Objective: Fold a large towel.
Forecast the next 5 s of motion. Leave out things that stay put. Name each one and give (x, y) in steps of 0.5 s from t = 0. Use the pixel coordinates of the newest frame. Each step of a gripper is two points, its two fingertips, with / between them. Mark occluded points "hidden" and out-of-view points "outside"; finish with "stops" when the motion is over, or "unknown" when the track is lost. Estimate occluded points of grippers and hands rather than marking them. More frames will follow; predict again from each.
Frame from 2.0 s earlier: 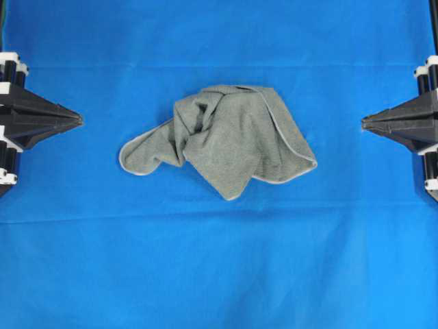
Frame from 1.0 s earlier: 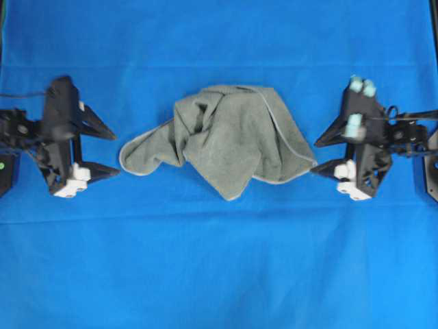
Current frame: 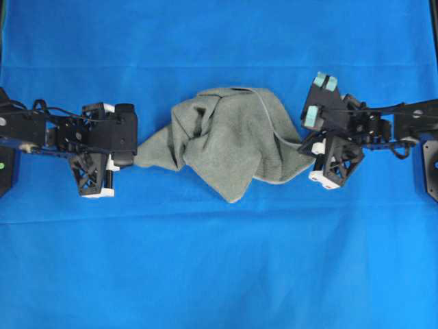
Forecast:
grey towel: (224, 141) (226, 140) (250, 56) (216, 11) (230, 116) (257, 171) (253, 172) (249, 173) (249, 178) stops
robot's left gripper: (136, 158)/(136, 163) (125, 103)/(125, 109) outside outside (37, 141)/(32, 153) (106, 73)/(107, 81) (128, 42)/(130, 48) (125, 93)/(126, 99) (129, 176)/(126, 185) (124, 209)/(119, 233) (123, 198)/(112, 240)
robot's right gripper: (297, 156)/(300, 145) (314, 117)/(317, 102) outside outside outside/(437, 91) (389, 27)/(399, 9) outside (373, 48)/(383, 38) (358, 172)/(364, 162) (357, 222)/(362, 211) (350, 250)/(359, 211)

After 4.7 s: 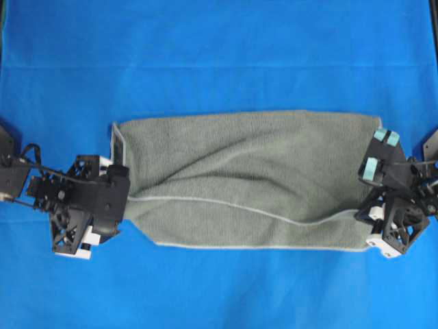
grey towel: (248, 180) (248, 180) (248, 180) (248, 180) (248, 180) (244, 136) (241, 93) (245, 99) (258, 124) (322, 149) (356, 157)
robot's left gripper: (126, 205)/(119, 236) (121, 178)/(109, 223) (143, 106)/(142, 147) (140, 106)/(142, 140) (130, 122)/(131, 128) (121, 109)/(121, 116) (96, 75)/(97, 83) (120, 167)/(118, 176) (202, 263)/(198, 273) (345, 320)/outside (317, 307)/(316, 315)
robot's right gripper: (353, 225)/(360, 208) (353, 228)/(363, 186) (355, 152)/(379, 116) (352, 130)/(378, 102) (354, 127)/(364, 114) (343, 104)/(352, 92) (373, 73)/(383, 58) outside outside outside outside

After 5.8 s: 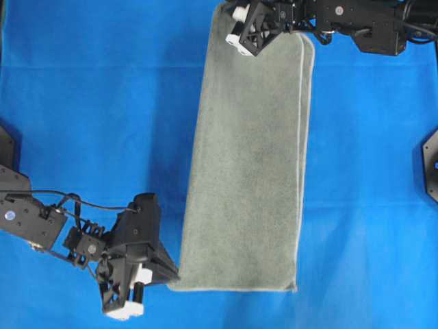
grey towel: (246, 156) (240, 155) (235, 155) (235, 155) (235, 155) (235, 154) (236, 149) (236, 138) (235, 149) (233, 172) (231, 195)
robot's left gripper: (176, 279)/(175, 285) (179, 247)/(174, 296) (162, 205)/(150, 259) (166, 64)/(173, 118) (180, 13)/(200, 50) (184, 10)/(206, 38) (198, 30)/(202, 35) outside (178, 71)/(180, 78) (168, 201)/(167, 209) (165, 241)/(163, 249)
robot's right gripper: (222, 11)/outside (225, 11)/outside (274, 39)/outside (323, 60)/(342, 18) (297, 39)/(321, 8) (286, 49)/(308, 22) (297, 43)/(304, 33) (303, 6)/outside (310, 77)/(317, 63) (304, 199)/(306, 185) (292, 245)/(294, 230)

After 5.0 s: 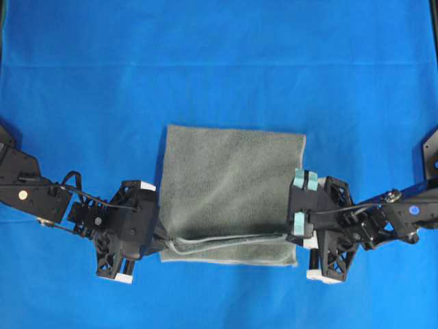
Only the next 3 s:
robot's left gripper: (165, 241)/(163, 249) (170, 227)/(160, 268) (162, 214)/(146, 265) (99, 130)/(85, 188) (58, 118)/(50, 170) (57, 111)/(52, 160) (57, 111)/(52, 160)
robot's right gripper: (292, 245)/(293, 230) (291, 277)/(292, 234) (312, 255)/(309, 203) (387, 168)/(389, 109) (406, 137)/(413, 88) (401, 137)/(408, 93) (401, 132)/(410, 89)

